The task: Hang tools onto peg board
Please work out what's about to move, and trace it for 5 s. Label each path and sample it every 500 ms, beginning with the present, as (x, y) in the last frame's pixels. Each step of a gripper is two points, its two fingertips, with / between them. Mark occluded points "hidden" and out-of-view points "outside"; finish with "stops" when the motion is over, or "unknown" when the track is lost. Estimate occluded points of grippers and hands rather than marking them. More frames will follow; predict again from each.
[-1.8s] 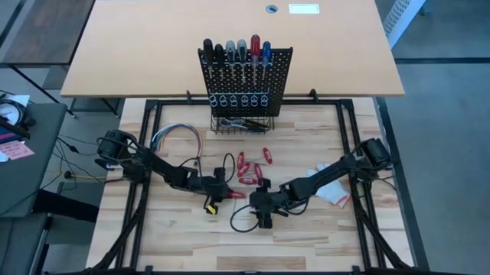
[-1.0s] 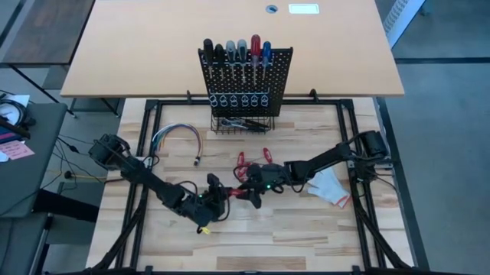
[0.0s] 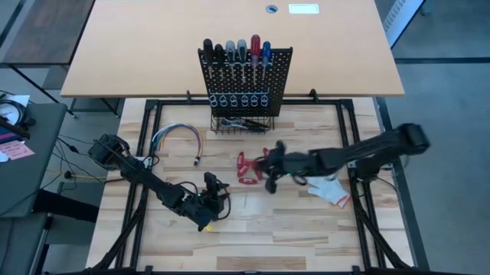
red T-handle hex key: (255, 163) (264, 121) (265, 98) stops
robot's left gripper: (229, 185)/(230, 193) (230, 184)/(230, 192) (229, 183)/(230, 192) (229, 183)/(230, 192) (229, 184)/(229, 192) (231, 192)/(230, 201) (245, 177)/(245, 186) (246, 177)/(245, 185) (243, 182)/(243, 186) (242, 182)/(241, 185) (243, 188)/(243, 191)
robot's right gripper: (253, 168)/(253, 165) (275, 107)/(277, 105) (267, 100)/(269, 98) (266, 100)/(268, 97) (273, 103)/(280, 94) (281, 163)/(285, 152) (269, 206)/(270, 194) (267, 206)/(269, 194) (267, 206)/(268, 194) (259, 195)/(262, 187) (245, 197)/(246, 188)

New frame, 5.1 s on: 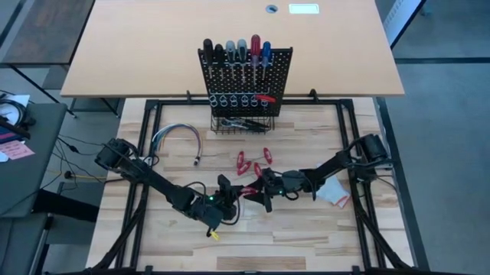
red T-handle hex key: (248, 192) (246, 191) (247, 155) (249, 120) (250, 99) (252, 99) stops
robot's left gripper: (243, 188)/(243, 191) (241, 185)/(241, 193) (228, 180)/(230, 192) stops
robot's right gripper: (243, 198)/(244, 190) (243, 193)/(243, 191) (256, 138)/(258, 135) (250, 100)/(252, 98) (250, 93)/(252, 91) (252, 97)/(254, 95) (248, 107)/(255, 99) (250, 131)/(257, 118) (269, 163)/(272, 149) (267, 192)/(270, 183) (257, 186)/(259, 184)

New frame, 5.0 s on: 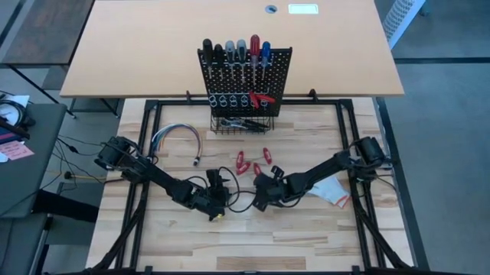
red T-handle hex key: (244, 169) (238, 173) (232, 177) (231, 186) (231, 196) (230, 202) (234, 203) (236, 178) (236, 164) (236, 163) (242, 114)
robot's left gripper: (230, 181)/(232, 193) (222, 174)/(226, 187) (225, 177)/(228, 192) (237, 190)/(236, 204) (246, 200)/(246, 208) (240, 203)/(240, 205) (241, 201)/(241, 201) (237, 177)/(237, 177) (233, 161)/(233, 161) stops
robot's right gripper: (257, 186)/(259, 184) (251, 183)/(251, 183) (244, 183)/(244, 183) (241, 198)/(241, 198) (241, 200)/(241, 200) (241, 203)/(241, 203) (238, 202)/(239, 199) (250, 190)/(253, 179) (243, 173)/(248, 163) (237, 161)/(238, 159) (246, 114)/(247, 112)

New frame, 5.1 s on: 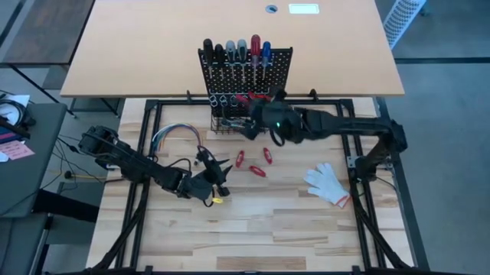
red T-handle hex key: (256, 172) (256, 172) (256, 172) (256, 172) (256, 172) (256, 172) (256, 172) (256, 174) (250, 183) (243, 189) (243, 191)
robot's left gripper: (230, 160)/(232, 165) (230, 161)/(233, 166) (230, 161)/(233, 166) (231, 163)/(233, 168) (231, 163)/(233, 168) (231, 165)/(234, 171) (236, 168)/(238, 173) (239, 172)/(240, 178) (242, 178)/(242, 187) (243, 185)/(243, 194) (243, 189)/(243, 194)
robot's right gripper: (246, 106)/(247, 103) (244, 96)/(246, 94) (246, 94)/(248, 92) (244, 99)/(248, 94) (241, 113)/(248, 100) (267, 181)/(265, 166) (262, 194)/(264, 182) (259, 179)/(262, 171) (253, 186)/(253, 183) (247, 190)/(247, 186) (247, 191)/(247, 187)

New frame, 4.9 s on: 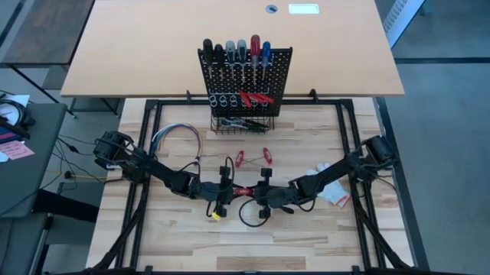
red T-handle hex key: (243, 192) (237, 181) (219, 150) (198, 113) (214, 121) (228, 154) (234, 169) (233, 171) (232, 173) (232, 173) (226, 158)
robot's left gripper: (243, 189)/(243, 194) (243, 190)/(242, 194) (218, 149)/(220, 151) (188, 104)/(191, 107) (213, 121)/(214, 124) (226, 161)/(226, 163) (230, 167)/(230, 169) (226, 162)/(227, 169) (225, 164)/(227, 178) (229, 168)/(230, 177) (229, 170)/(229, 173)
robot's right gripper: (247, 191)/(247, 187) (251, 191)/(252, 180) (260, 184)/(262, 174) (260, 184)/(263, 174) (248, 183)/(250, 172) (237, 169)/(238, 157) (235, 175)/(234, 166) stops

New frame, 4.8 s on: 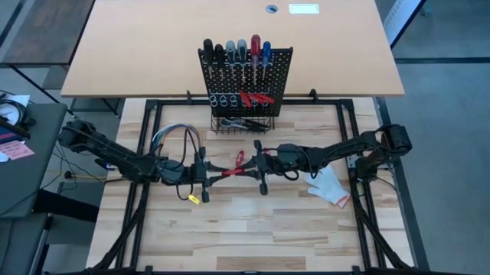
red T-handle hex key: (232, 173) (217, 137) (201, 101) (207, 95) (206, 94) (207, 95) (210, 97) (207, 103) (207, 105) stops
robot's left gripper: (229, 171)/(230, 174) (214, 144)/(215, 146) (197, 102)/(199, 104) (205, 96)/(207, 97) (199, 92)/(201, 93) (206, 98)/(207, 99) (206, 97)/(207, 98) (200, 96)/(208, 105) (192, 113)/(198, 122) (205, 105)/(211, 113) (209, 106)/(210, 109)
robot's right gripper: (236, 172)/(236, 170) (250, 162)/(251, 153) (254, 185)/(254, 176) stops

